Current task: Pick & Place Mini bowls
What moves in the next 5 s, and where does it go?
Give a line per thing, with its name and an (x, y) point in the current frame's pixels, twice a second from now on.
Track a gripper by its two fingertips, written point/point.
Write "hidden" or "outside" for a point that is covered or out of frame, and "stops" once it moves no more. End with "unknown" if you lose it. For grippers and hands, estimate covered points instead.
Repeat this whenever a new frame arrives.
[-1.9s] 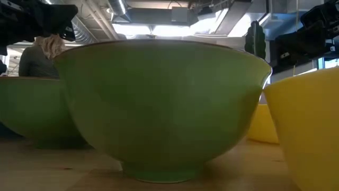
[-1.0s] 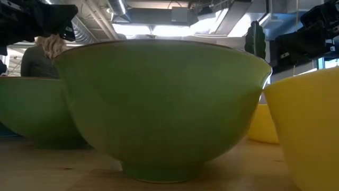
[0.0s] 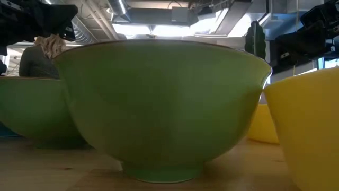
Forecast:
robot's left gripper: (76, 9)/(75, 9) (75, 6)/(75, 6) outside (108, 16)/(108, 15) (101, 65)/(101, 65) (94, 90)/(93, 90) (93, 99)/(92, 99) (92, 100)/(90, 98) (90, 106)/(88, 106) (91, 109)/(88, 109) (93, 108)/(88, 110)

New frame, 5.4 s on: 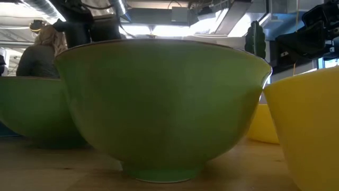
teal mini bowl: hidden hidden (104, 36) (108, 32) (117, 23) (135, 5) hidden hidden hidden hidden hidden
robot's left gripper: (96, 105)/(95, 105) (110, 80)/(110, 80) (106, 39)/(106, 39) (105, 34)/(105, 34) (109, 26)/(109, 26) (141, 7)/(142, 7) (158, 31)/(158, 31) (153, 65)/(153, 65) (144, 86)/(144, 86) (145, 91)/(145, 91) (145, 95)/(145, 95)

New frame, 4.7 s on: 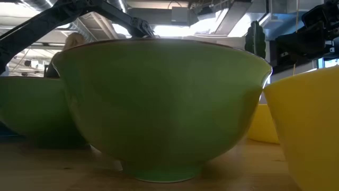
robot's left gripper: (147, 91)/(147, 91) (145, 96)/(145, 96) (146, 97)/(146, 96) (152, 85)/(151, 85) (151, 44)/(150, 43) (123, 15)/(123, 15) outside (120, 12)/(120, 12) (114, 15)/(114, 15) (114, 21)/(114, 21) (114, 21)/(114, 21)
robot's right gripper: (278, 34)/(276, 36) (278, 34)/(276, 36) (278, 34)/(276, 36) (278, 34)/(276, 36) (278, 34)/(276, 35) (278, 35)/(276, 36) (278, 36)/(276, 37) (278, 33)/(276, 34) (278, 34)/(276, 34) (277, 34)/(277, 34) (278, 11)/(277, 11)

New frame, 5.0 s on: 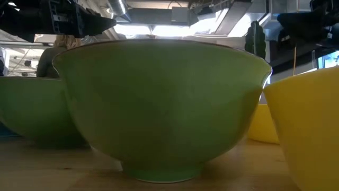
robot's right gripper: (278, 11)/(277, 11) (224, 11)/(223, 11) (183, 51)/(180, 52) (195, 88)/(187, 90) (203, 96)/(200, 98) (200, 102)/(198, 104) (197, 106)/(195, 108) (196, 107)/(196, 107) (192, 104)/(192, 104) (187, 84)/(187, 84) (201, 19)/(201, 20)

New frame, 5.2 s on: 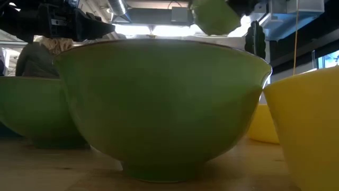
green mini bowl: (215, 15) (210, 25) (206, 35) hidden hidden hidden hidden hidden hidden hidden hidden
robot's right gripper: (214, 7)/(214, 8) (235, 19)/(235, 20) (225, 20)/(224, 21) (189, 48)/(189, 49) (178, 77)/(178, 77) (182, 86)/(182, 86) (180, 88)/(180, 88) (179, 89)/(180, 89) (181, 90)/(182, 90) (177, 72)/(180, 73) (178, 12)/(178, 15)

